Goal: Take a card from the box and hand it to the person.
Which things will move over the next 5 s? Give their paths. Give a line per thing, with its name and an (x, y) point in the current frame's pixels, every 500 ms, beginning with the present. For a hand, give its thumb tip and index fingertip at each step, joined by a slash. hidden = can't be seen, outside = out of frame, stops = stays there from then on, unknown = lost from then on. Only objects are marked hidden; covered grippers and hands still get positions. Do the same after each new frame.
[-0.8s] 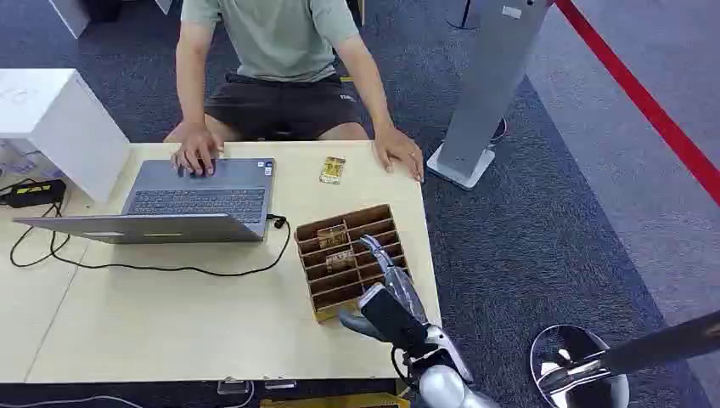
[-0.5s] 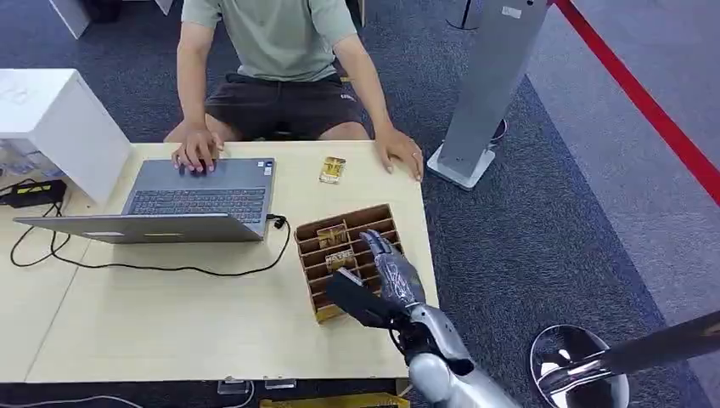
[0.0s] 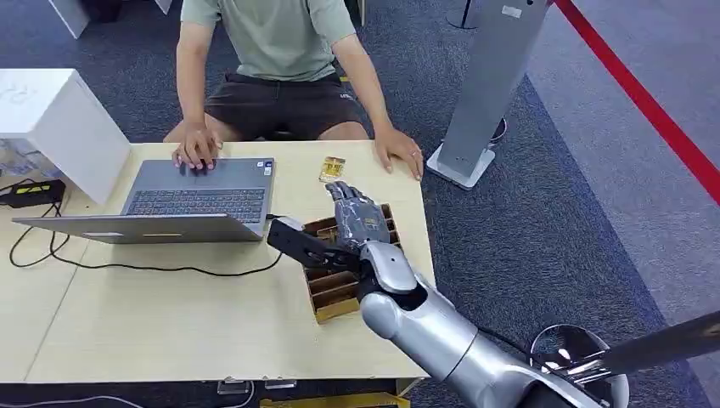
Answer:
brown divided box: (353, 263) (353, 263) (353, 265) (353, 267) (353, 267) (354, 268) (355, 274) (356, 278) (352, 274) stops
gold printed card: (332, 237) hidden hidden hidden hidden hidden (331, 256) (330, 254) (320, 195) (328, 162) (351, 170)
five-fingered robot hand: (316, 238)/(327, 186) (321, 263)/(325, 232) (326, 266)/(328, 240) (330, 268)/(330, 247) (331, 269)/(332, 247) (332, 270)/(332, 247) (333, 263)/(331, 250) (332, 257)/(330, 250) (322, 198)/(320, 190) (328, 167)/(329, 154) (348, 180)/(357, 162)
human hand on the right: (389, 170)/(416, 179) (389, 170)/(415, 178) (390, 171)/(416, 179) (390, 171)/(416, 179) (390, 171)/(416, 179) (389, 171)/(416, 179) (389, 171)/(416, 179) (389, 171)/(418, 177) (346, 151)/(367, 162) (327, 148)/(340, 160) (341, 165)/(353, 171)

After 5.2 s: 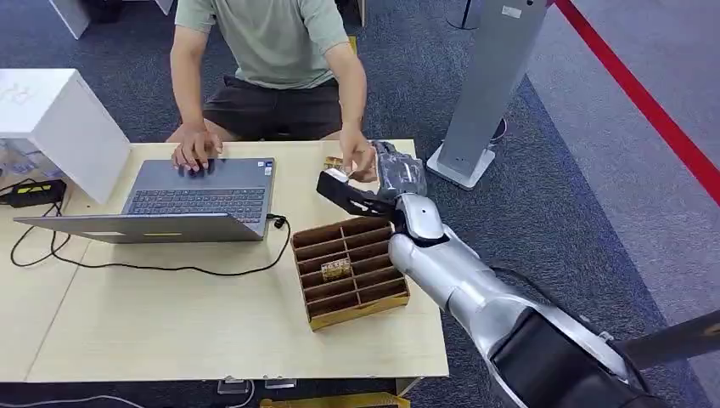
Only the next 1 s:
gold printed card: (360, 174) (335, 177) (338, 175)
five-fingered robot hand: (356, 185)/(368, 165) (338, 149)/(358, 87) (357, 265)/(387, 189)
human hand on the right: (347, 172)/(359, 176) (333, 167)/(343, 175) (323, 165)/(333, 179)

